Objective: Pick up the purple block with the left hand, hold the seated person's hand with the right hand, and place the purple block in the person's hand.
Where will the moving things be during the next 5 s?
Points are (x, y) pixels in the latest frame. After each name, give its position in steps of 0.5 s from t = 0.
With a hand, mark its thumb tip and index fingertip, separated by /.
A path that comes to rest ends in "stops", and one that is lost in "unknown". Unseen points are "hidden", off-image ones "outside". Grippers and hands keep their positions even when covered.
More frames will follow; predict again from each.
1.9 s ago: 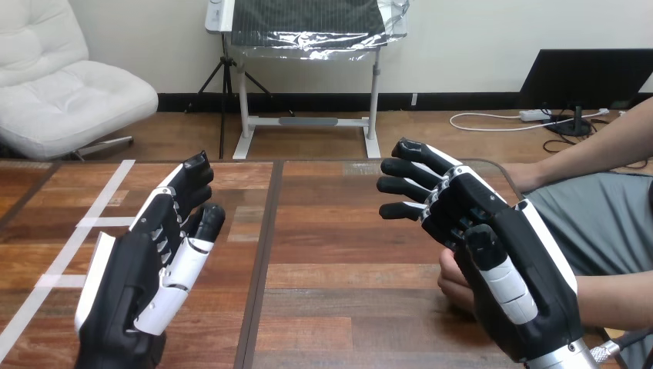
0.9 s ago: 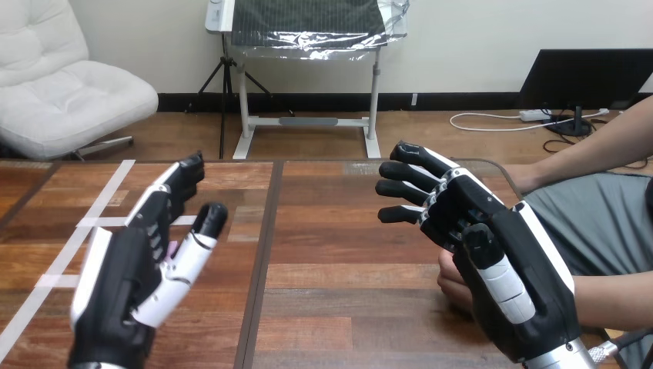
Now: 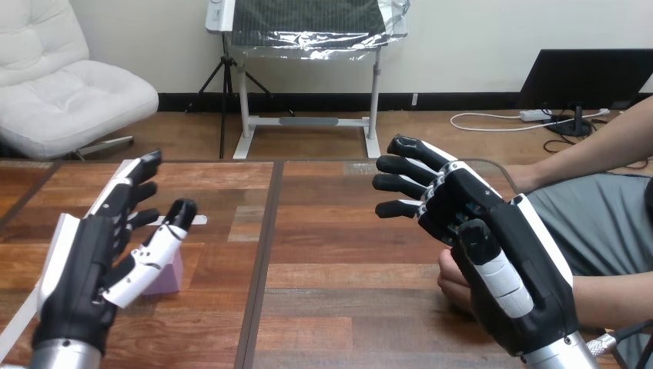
left robot hand: (190, 202)/(160, 153) (184, 211)/(149, 160) (179, 221)/(145, 171) (178, 234)/(144, 186) (183, 246)/(151, 196) (188, 257)/(158, 206) (191, 258)/(158, 205) (194, 258)/(159, 203) (195, 263)/(162, 205) (197, 271)/(167, 209) (200, 281)/(177, 217)

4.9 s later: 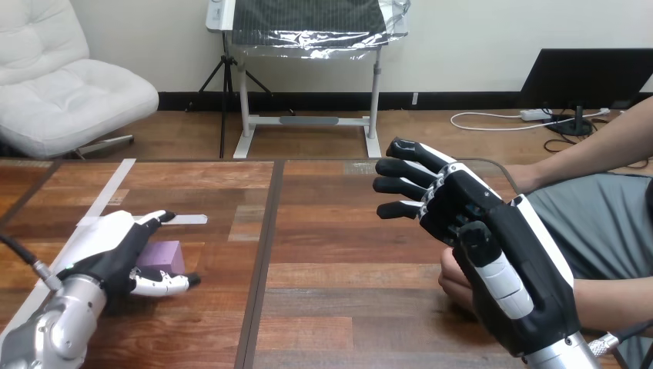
purple block: (159, 267) (159, 267) (160, 266) (160, 266) (158, 269) (156, 271) (155, 271) (158, 275) (162, 275) (165, 270) (170, 257)
left robot hand: (200, 278)/(174, 215) (200, 289)/(185, 223) (199, 289)/(189, 227) (193, 291)/(188, 233) (183, 295)/(179, 242) (177, 300)/(170, 247) (171, 303)/(164, 248) (172, 302)/(162, 251) (176, 299)/(162, 251) (180, 293)/(164, 245) (188, 281)/(168, 232)
right robot hand: (468, 226)/(388, 148) (467, 227)/(388, 148) (466, 228)/(386, 149) (466, 229)/(386, 149) (467, 230)/(386, 147) (470, 230)/(389, 145) (472, 229)/(390, 145) (472, 229)/(391, 144) (471, 229)/(390, 144) (459, 228)/(385, 150) (441, 230)/(386, 156)

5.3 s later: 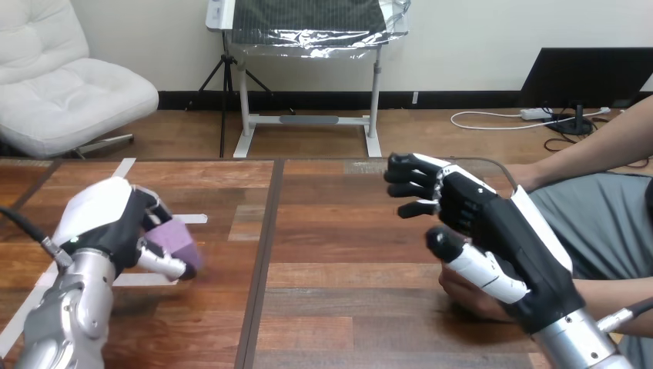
purple block: (173, 247) (191, 236) (201, 226) (210, 217) (205, 187) (204, 179) (206, 184) stops
left robot hand: (195, 272)/(171, 221) (214, 263)/(190, 210) (228, 254)/(196, 199) (239, 245)/(199, 188) (239, 218)/(192, 155) (239, 212)/(190, 147) (240, 216)/(192, 152) stops
right robot hand: (430, 233)/(389, 160) (423, 244)/(402, 167) (431, 257)/(418, 178) (443, 270)/(434, 190) (460, 269)/(454, 186) (473, 271)/(470, 188) (484, 276)/(484, 193) (498, 284)/(500, 198) (511, 304)/(510, 210) (521, 334)/(510, 237) (524, 340)/(508, 245)

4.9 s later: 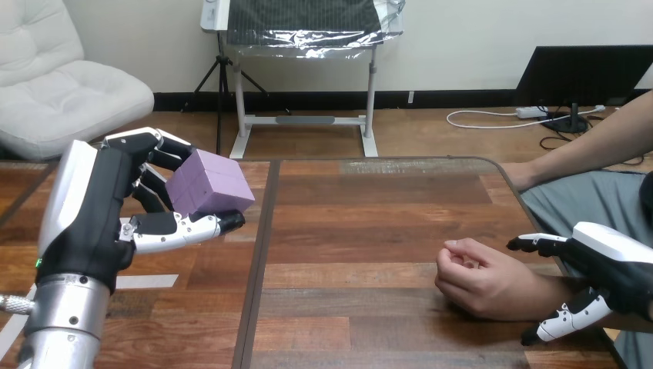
right robot hand: (522, 339)/(507, 245) (530, 343)/(511, 248) (533, 345)/(511, 252) (534, 343)/(513, 255) (532, 337)/(515, 258) (532, 337)/(523, 262) (534, 335)/(533, 267) (537, 335)/(537, 269) (541, 336)/(540, 269) stops

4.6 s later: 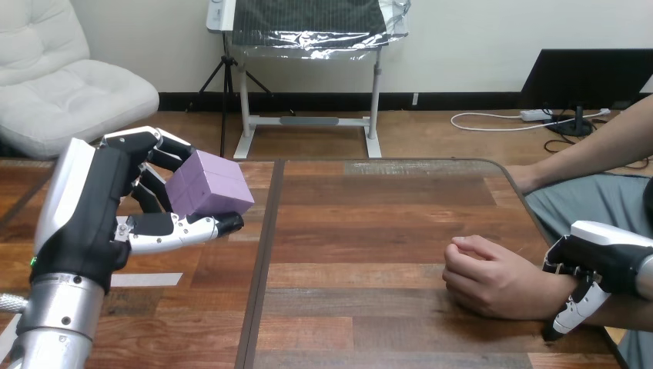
purple block: (209, 187) (210, 189) (210, 195) (213, 205) (221, 209) (228, 208) (232, 201) (236, 190) (254, 182) (284, 180) (321, 183)
left robot hand: (242, 221)/(196, 153) (242, 223)/(196, 156) (242, 227)/(195, 165) (243, 233)/(198, 178) (249, 235)/(207, 184) (254, 231)/(213, 184) (257, 223)/(218, 177) (261, 212)/(223, 166) (279, 203)/(240, 158) (307, 203)/(269, 158) (343, 206)/(307, 159)
right robot hand: (545, 336)/(544, 270) (544, 334)/(542, 269) (540, 330)/(539, 266) (531, 319)/(531, 258) (518, 301)/(518, 242) (505, 287)/(505, 227) (498, 282)/(496, 223) (493, 280)/(490, 223) (488, 278)/(485, 221) (479, 274)/(475, 218) (469, 267)/(464, 211)
human hand: (453, 240)/(451, 248) (451, 241)/(448, 248) (448, 242)/(443, 249) (441, 236)/(427, 250) (429, 216)/(396, 250) (417, 196)/(371, 251) (407, 191)/(360, 257) (400, 191)/(353, 264) (395, 188)/(346, 262) (388, 179)/(338, 256) (379, 166)/(327, 243)

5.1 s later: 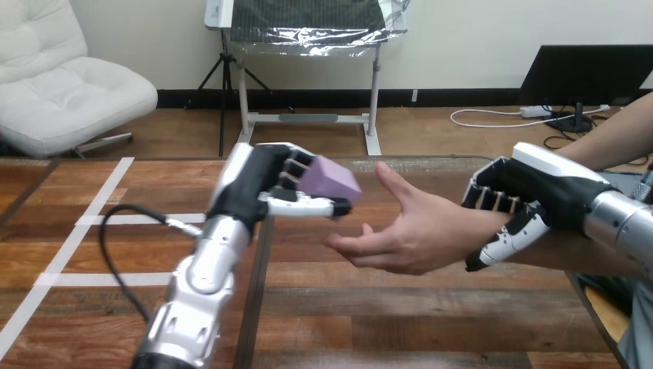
purple block: (329, 183) (352, 187) (366, 190) (370, 196) (374, 203) (378, 203) (379, 198) (379, 192) (380, 194) (380, 198) (380, 200)
left robot hand: (351, 207)/(315, 159) (375, 208)/(341, 162) (390, 211)/(358, 165) (394, 217)/(364, 170) (399, 223)/(369, 176) (403, 223)/(374, 176) (410, 217)/(381, 172) (410, 206)/(373, 170) (396, 183)/(373, 166) (373, 177)/(366, 167) (350, 184)/(341, 173)
right robot hand: (467, 266)/(462, 209) (463, 260)/(458, 203) (460, 256)/(456, 200) (461, 258)/(458, 203) (464, 262)/(462, 207) (464, 262)/(462, 206) (453, 253)/(453, 196) (439, 239)/(440, 187) (438, 239)/(439, 187) (436, 243)/(436, 189) (436, 245)/(433, 190)
human hand: (377, 163)/(324, 241) (368, 162)/(335, 230) (363, 163)/(342, 225) (366, 169)/(346, 229) (370, 177)/(352, 234) (372, 176)/(354, 234) (372, 171)/(352, 225) (380, 165)/(345, 206) (382, 165)/(348, 210) (381, 168)/(347, 211) (381, 171)/(346, 210)

